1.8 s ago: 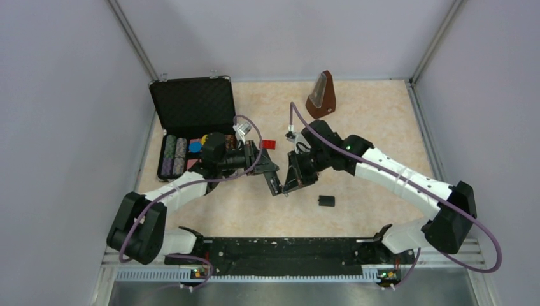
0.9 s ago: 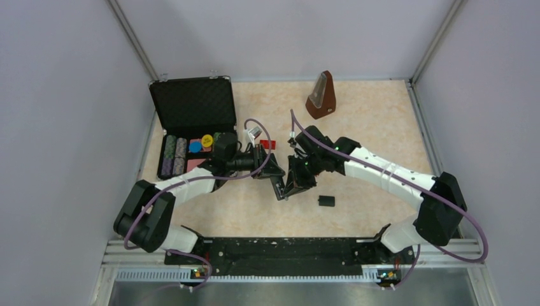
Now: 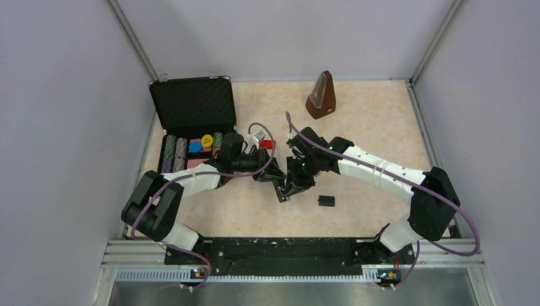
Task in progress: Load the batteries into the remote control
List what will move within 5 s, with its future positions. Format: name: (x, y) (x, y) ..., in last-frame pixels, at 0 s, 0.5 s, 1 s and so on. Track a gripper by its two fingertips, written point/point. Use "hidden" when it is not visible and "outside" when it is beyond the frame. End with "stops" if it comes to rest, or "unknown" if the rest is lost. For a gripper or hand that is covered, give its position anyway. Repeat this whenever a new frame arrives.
black remote control: (277, 180) (278, 180) (278, 180) (281, 177) (282, 170) (282, 167) (281, 168) (280, 169) (280, 169) (281, 168) (279, 160)
small battery: (284, 194) (284, 194) (285, 194) (287, 190) (288, 183) (286, 179) (285, 180) (284, 182) (284, 182) (285, 180) (287, 171)
robot's left gripper: (286, 178)/(287, 176) (286, 178)/(287, 176) (287, 177)/(288, 176) (290, 175)/(290, 173) (292, 165)/(292, 163) (291, 163)/(291, 161) (290, 164)/(291, 162) (290, 165)/(290, 163) (289, 165)/(290, 164) (290, 165)/(290, 163) (289, 155)/(289, 153)
robot's right gripper: (286, 194)/(287, 194) (286, 192)/(288, 192) (285, 190)/(292, 190) (280, 181)/(298, 183) (286, 186)/(298, 181) (284, 196)/(294, 192) (290, 198)/(297, 190) (289, 191)/(295, 187) (288, 188)/(294, 184) (287, 186)/(294, 182) (288, 175)/(298, 177)

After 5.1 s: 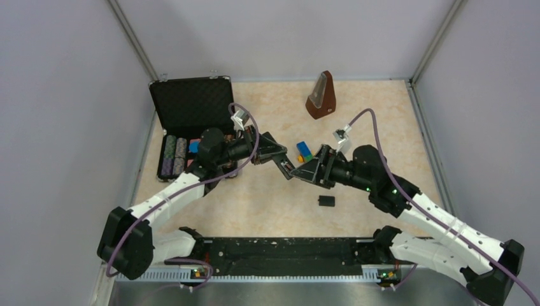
black remote control: (278, 156) (279, 155) (280, 154) (280, 153) (280, 152) (281, 155) (280, 164) (276, 171) (272, 173) (271, 172) (254, 165)
black battery cover: (327, 200) (327, 200) (327, 200) (327, 200) (327, 200) (327, 200) (327, 200) (327, 200) (327, 200) (317, 199) (309, 197)
small battery: (287, 167) (290, 164) (292, 162) (292, 161) (292, 160) (293, 163) (290, 175) (284, 183) (281, 186) (279, 184) (264, 175)
robot's left gripper: (286, 150)/(287, 148) (286, 147)/(286, 145) (286, 146)/(286, 143) (285, 144)/(285, 142) (285, 144)/(284, 142) (287, 146)/(286, 144) (287, 156)/(287, 154) (281, 165)/(282, 165) (278, 168)/(280, 168) (277, 166)/(279, 166) (270, 164)/(272, 164)
robot's right gripper: (291, 172)/(301, 176) (293, 155)/(299, 162) (298, 152)/(302, 158) (298, 154)/(301, 158) (297, 154)/(299, 157) (295, 156)/(296, 159) (293, 157)/(303, 165) (319, 168)/(332, 172) (346, 201)/(351, 203) (329, 201)/(333, 202) (307, 193)/(323, 193)

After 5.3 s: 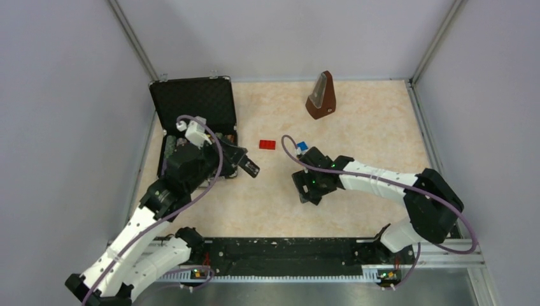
black remote control: (239, 159) (215, 161) (220, 165) (247, 173) (267, 168) stops
black battery cover: (305, 197) (308, 199) (307, 195) (297, 180) (290, 182) (279, 182) (273, 181) stops
small battery: (251, 168) (226, 167) (232, 171) (257, 183) (275, 179) (278, 178) hidden hidden hidden hidden hidden
robot's left gripper: (242, 150)/(245, 149) (214, 152)/(216, 151) (215, 153)/(218, 152) (252, 170)/(254, 169) (274, 160)/(276, 160) stops
robot's right gripper: (302, 200)/(320, 192) (309, 205)/(322, 194) (312, 203)/(319, 198) (302, 186)/(308, 180) (295, 191)/(301, 186) (284, 190)/(290, 184) (279, 186)/(286, 181) stops

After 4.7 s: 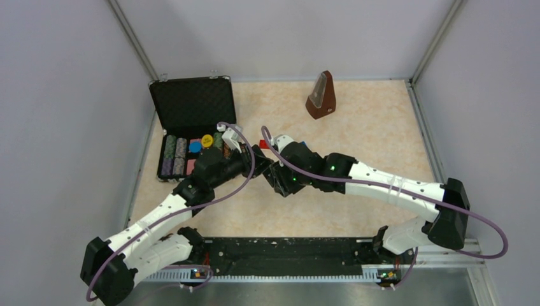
black remote control: (265, 167) (265, 167) (264, 167) (249, 167) (230, 173) (220, 177) (226, 178) (245, 182) (264, 187) (264, 182) (253, 182)
black battery cover: (272, 182) (270, 187) (271, 195) (270, 200) (269, 202) (267, 200) (271, 193) (285, 189) (296, 189) (298, 192) (308, 200)
small battery: hidden hidden (270, 178) (259, 177) (240, 180) (231, 184) (237, 186) (255, 191) (273, 197) (273, 192) (263, 190)
robot's left gripper: (271, 160)/(273, 161) (272, 161)/(274, 162) (270, 162)/(272, 163) (257, 161)/(259, 161) (225, 165)/(228, 164) (219, 173)/(221, 171) (223, 173)/(225, 171) (252, 173)/(255, 173) (274, 182)/(276, 182) (266, 174)/(268, 173) (255, 178)/(257, 177)
robot's right gripper: (277, 189)/(284, 184) (275, 188)/(282, 184) (277, 188)/(281, 185) (281, 195)/(287, 193) (272, 200)/(279, 195) (271, 194)/(272, 193) (278, 193)/(278, 193) (292, 188)/(292, 188) (309, 186)/(309, 187) (303, 189)/(303, 189) (320, 202)/(322, 203)

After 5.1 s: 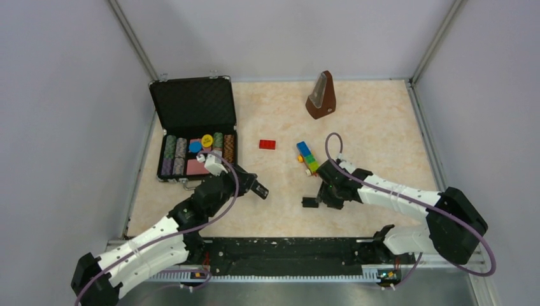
black remote control: (251, 182) (235, 171) (224, 162) (217, 156) (217, 153) (227, 153) (253, 158) (257, 156) (257, 150) stops
black battery cover: (310, 202) (310, 202) (310, 203) hidden hidden (291, 185) (275, 175) (267, 172) (266, 166) (263, 166) (261, 165)
small battery: (261, 190) (246, 178) (235, 169) (229, 163) (230, 160) (238, 161) (262, 169) (264, 167) hidden hidden hidden
robot's left gripper: (253, 176)/(255, 175) (238, 165)/(240, 164) (224, 153)/(227, 152) (219, 149)/(221, 147) (219, 149)/(221, 147) (229, 145)/(230, 144) (259, 149)/(260, 149) (263, 148)/(264, 148) (265, 142)/(265, 141) stops
robot's right gripper: (318, 200)/(327, 204) (299, 199)/(307, 195) (309, 206)/(313, 199) (309, 210)/(310, 205) (310, 204)/(310, 204) (290, 188)/(291, 187) (273, 173)/(273, 173) (267, 169)/(268, 169) (265, 162)/(265, 162) stops

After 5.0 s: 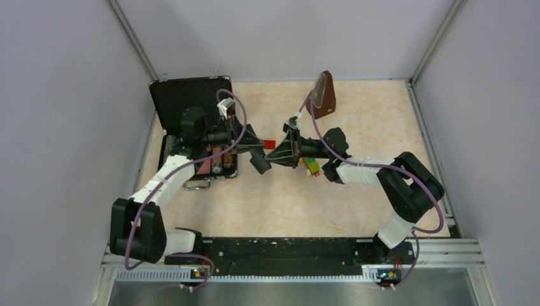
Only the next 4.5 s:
black remote control: (256, 150) (254, 150) (250, 153) (234, 168) (212, 166) (204, 163) stops
black battery cover: (261, 165) (258, 193) (252, 239) (252, 239) (252, 239) (252, 239) hidden hidden hidden (253, 227)
small battery: hidden hidden (259, 164) (242, 179) (222, 176) (215, 173) stops
robot's left gripper: (264, 144)/(264, 142) (264, 144)/(264, 142) (257, 149)/(258, 147) (236, 165)/(238, 163) (211, 167)/(213, 164) (205, 161)/(207, 159) stops
robot's right gripper: (264, 158)/(264, 158) (268, 154)/(268, 154) (270, 160)/(271, 162) (263, 209)/(274, 199) (269, 240)/(265, 222) (256, 240)/(247, 225) (254, 245)/(245, 231) (252, 244)/(245, 235) (253, 237)/(248, 229) (255, 231)/(248, 219)

